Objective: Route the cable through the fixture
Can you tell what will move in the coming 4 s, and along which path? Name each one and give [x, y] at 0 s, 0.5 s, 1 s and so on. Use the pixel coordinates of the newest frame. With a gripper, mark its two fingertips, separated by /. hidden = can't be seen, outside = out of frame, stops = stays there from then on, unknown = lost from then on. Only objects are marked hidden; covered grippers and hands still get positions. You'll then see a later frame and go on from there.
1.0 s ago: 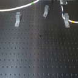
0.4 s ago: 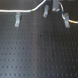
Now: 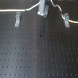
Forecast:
white cable with colored bands: [39, 3] [39, 3] stops
robot gripper: outside [44, 2]/[46, 1] [44, 2]/[45, 2] [43, 2]/[44, 2] [43, 3]/[44, 2] [42, 3]/[43, 2] [43, 4]/[44, 3] [43, 3]/[44, 2] [42, 4]/[43, 3]

